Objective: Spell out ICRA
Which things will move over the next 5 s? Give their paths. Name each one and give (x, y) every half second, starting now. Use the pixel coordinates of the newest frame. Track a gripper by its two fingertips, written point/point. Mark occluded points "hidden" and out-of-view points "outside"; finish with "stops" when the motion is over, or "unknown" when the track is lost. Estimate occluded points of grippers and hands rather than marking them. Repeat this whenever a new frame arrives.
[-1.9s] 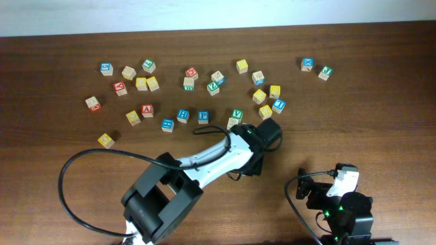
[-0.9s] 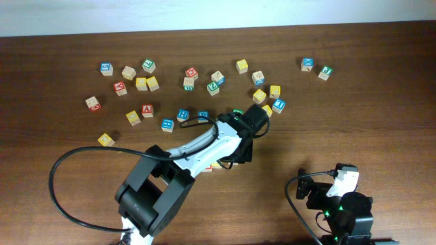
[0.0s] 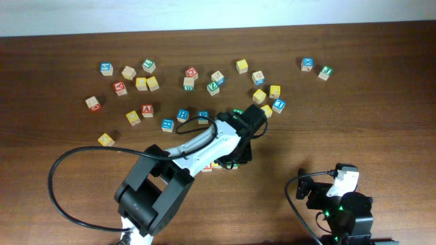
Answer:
red letter A block: (147, 110) hidden (147, 110) (147, 110) (149, 111) (152, 102) (211, 134) hidden hidden (247, 159) (247, 159)
robot's left gripper: (226, 160)/(238, 159) (221, 123)/(234, 123) (96, 104)/(123, 91) (138, 112)/(157, 111) (146, 115)/(157, 114) (145, 111)/(151, 110) (209, 121)/(217, 121) (249, 166)/(257, 167) (240, 163)/(249, 164) (237, 153)/(252, 153) (214, 104)/(230, 102)

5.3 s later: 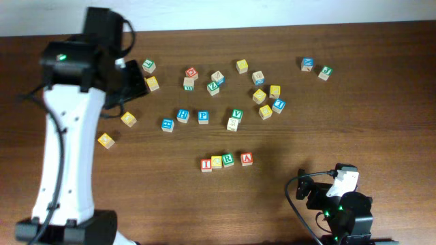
robot's left gripper: (125, 96)/(144, 89) (113, 110)/(133, 103) (126, 118)/(158, 106) (108, 125)/(140, 108) (111, 137)/(144, 121) (130, 138)/(165, 128) (136, 147)/(167, 138) (160, 156)/(178, 154) (173, 176)/(179, 175) (203, 179)/(203, 179) (204, 174)/(204, 174)
robot's right gripper: (300, 171)/(331, 174) (300, 171)/(331, 174) (300, 171)/(331, 174) (303, 170)/(334, 174) (307, 163)/(338, 169) (290, 156)/(309, 147) (290, 140)/(319, 128) (258, 147)/(284, 145) (263, 154)/(268, 154) (266, 150)/(270, 150) (266, 150)/(270, 150)

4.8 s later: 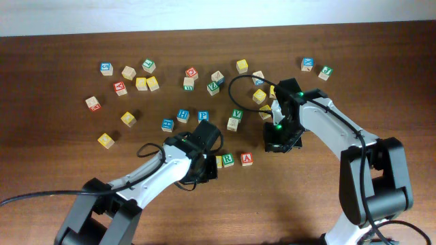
red letter A block: (247, 159) (247, 159) (246, 159) (245, 159) (241, 160) (238, 160) stops
robot's left gripper: (205, 178)/(205, 178) (205, 172)/(205, 172) (202, 172)/(202, 172) (173, 169)/(173, 169) (173, 169)/(173, 169) (173, 168)/(173, 168) (170, 168)/(170, 168) (154, 174)/(185, 162) (150, 175)/(181, 161) stops
robot's right gripper: (266, 150)/(270, 150) (267, 151)/(270, 151) (259, 156)/(260, 156) (252, 160)/(253, 160) (242, 159)/(243, 159) (250, 163)/(251, 163) (242, 128)/(242, 128) (235, 129)/(235, 129) (226, 142)/(226, 142) (222, 148)/(222, 148) (223, 149)/(223, 149)

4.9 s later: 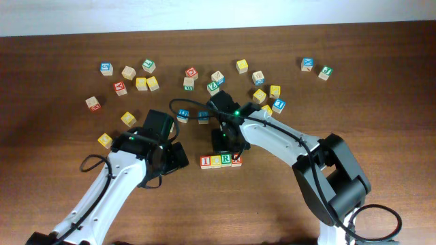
robot's left gripper: (149, 176)/(180, 162) (149, 176)/(180, 162) (149, 176)/(180, 162) (149, 176)/(180, 162) (147, 175)/(178, 161) (152, 166)/(183, 157) (163, 166)/(184, 162) (187, 161)/(187, 161) (196, 165)/(196, 165) (197, 164)/(197, 164) (192, 167)/(192, 167)
robot's right gripper: (223, 149)/(223, 149) (223, 150)/(224, 150) (224, 152)/(224, 152) (223, 149)/(223, 149) (252, 134)/(252, 134) (255, 136)/(255, 136) (275, 147)/(276, 147) (253, 159)/(253, 159) (244, 162)/(244, 162) stops

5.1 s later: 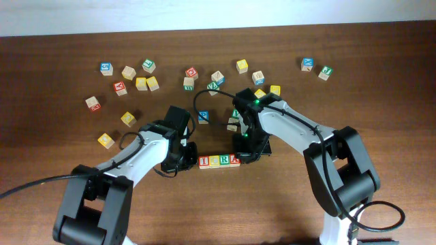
robot's left gripper: (190, 166)/(190, 166) (172, 153)/(172, 153) (138, 141)/(173, 131) stops
robot's right gripper: (242, 162)/(242, 162) (268, 150)/(268, 150) (297, 181)/(337, 178) (303, 190)/(344, 187) (311, 174)/(351, 165) (307, 163)/(346, 155) (307, 154)/(344, 151) (304, 145)/(340, 141) (304, 148)/(339, 145) stops

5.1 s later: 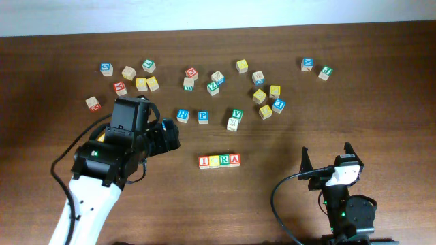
robot's left gripper: (138, 141)/(173, 131) (138, 141)/(173, 131) (134, 145)/(170, 137) (123, 172)/(159, 169) (130, 164)/(165, 167) (131, 153)/(165, 157) (111, 156)/(147, 153) stops

